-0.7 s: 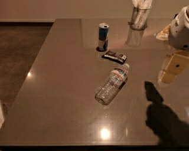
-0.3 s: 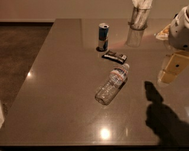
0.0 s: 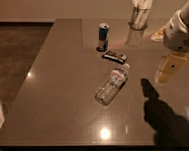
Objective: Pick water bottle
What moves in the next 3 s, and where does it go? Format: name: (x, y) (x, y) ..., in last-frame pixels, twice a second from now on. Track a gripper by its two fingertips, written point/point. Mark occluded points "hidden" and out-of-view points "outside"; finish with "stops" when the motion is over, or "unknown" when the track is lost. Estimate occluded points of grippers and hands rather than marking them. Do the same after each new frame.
clear plastic water bottle: (112, 85) (112, 85) (112, 85) (112, 85) (113, 84) (113, 82) (114, 81)
robot gripper: (159, 85)/(151, 38) (153, 85)/(138, 43) (145, 84)/(125, 46) (137, 83)/(112, 49) (130, 83)/(108, 55) (124, 84)/(108, 64) (118, 84)/(109, 73)

